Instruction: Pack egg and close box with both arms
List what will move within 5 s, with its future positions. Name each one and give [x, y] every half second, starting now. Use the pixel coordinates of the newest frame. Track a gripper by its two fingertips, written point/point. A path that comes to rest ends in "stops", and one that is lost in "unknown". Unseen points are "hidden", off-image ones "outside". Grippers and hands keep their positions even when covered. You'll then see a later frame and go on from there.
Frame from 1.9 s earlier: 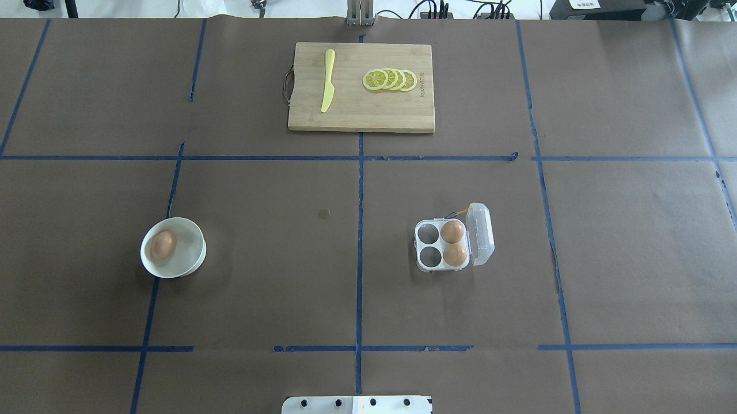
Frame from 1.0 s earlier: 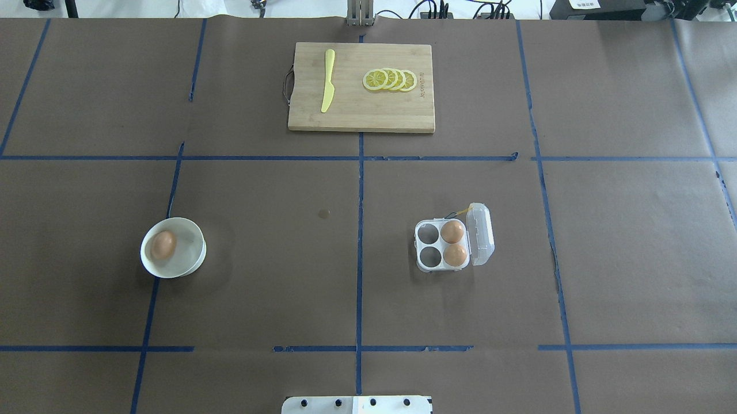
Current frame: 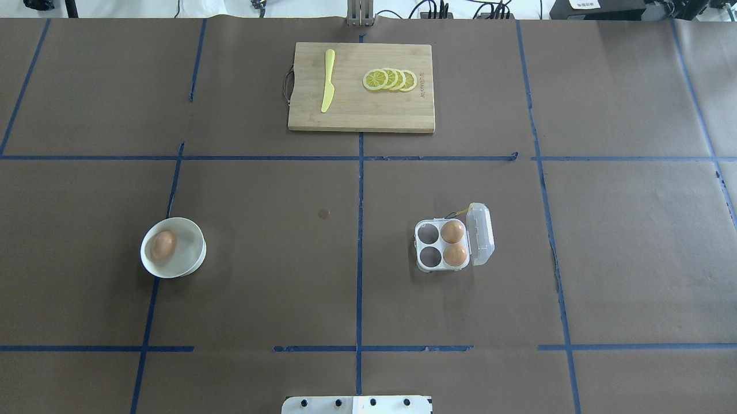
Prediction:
robot's left gripper: outside outside [15, 109]/[50, 133] [115, 171]/[148, 178] [145, 205]/[177, 212] [152, 223]/[182, 230] [155, 233]/[185, 240] [155, 235]/[185, 243] [157, 239]/[187, 246] [160, 243]/[189, 250] [170, 240]/[199, 247]

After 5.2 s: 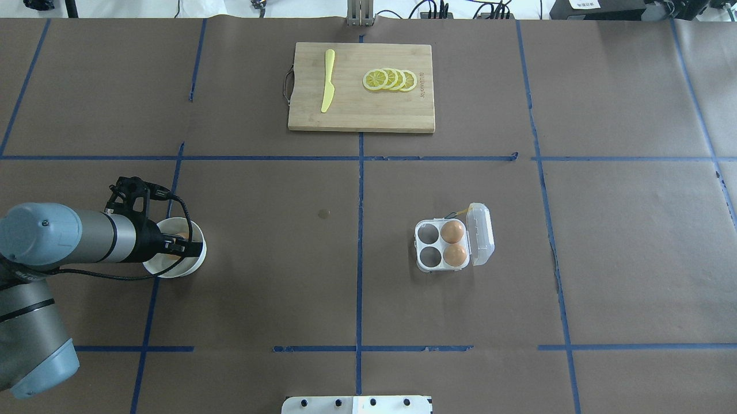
brown egg: [177, 244] [177, 230] [177, 211] [192, 187] [250, 160] [313, 189] [375, 218] [414, 233] [440, 242] [431, 256] [431, 256]
robot's left gripper: [172, 239]/[200, 247] [177, 238]/[195, 244] [172, 226]/[191, 233] [181, 180]/[197, 193] [250, 142]/[264, 161] [314, 157]/[326, 177] [378, 205]/[388, 227] [424, 228]/[434, 249] [438, 231]/[449, 251] [436, 227]/[452, 256] [430, 218]/[452, 259]

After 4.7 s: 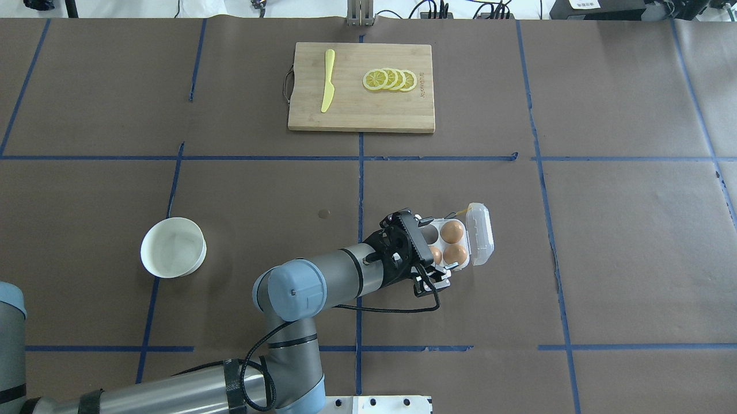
robot's left gripper: [432, 223]/[453, 262] [425, 208]/[447, 248] [373, 165]/[394, 205] [248, 85]/[269, 128] [53, 23]/[83, 66] outside outside outside outside stops
robot's right gripper: outside outside outside outside outside outside outside outside [732, 168]/outside [628, 199]/[642, 203] [545, 216]/[545, 216]

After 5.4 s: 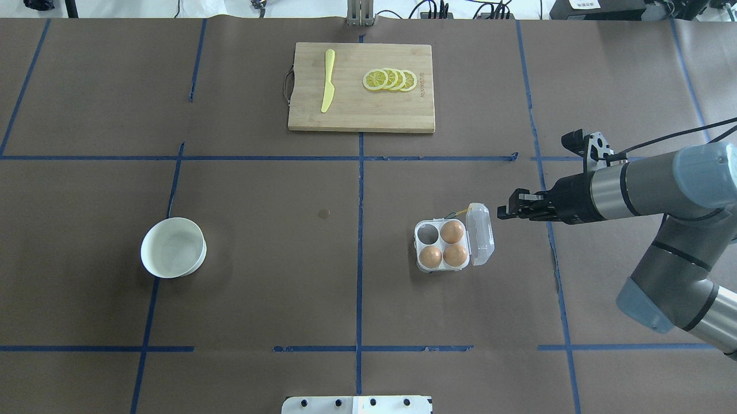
robot's right gripper: [498, 215]/[498, 215] [462, 213]/[462, 213] [460, 213]/[460, 213] [494, 204]/[494, 204] [594, 185]/[594, 185] [707, 173]/[734, 170] outside outside outside stops

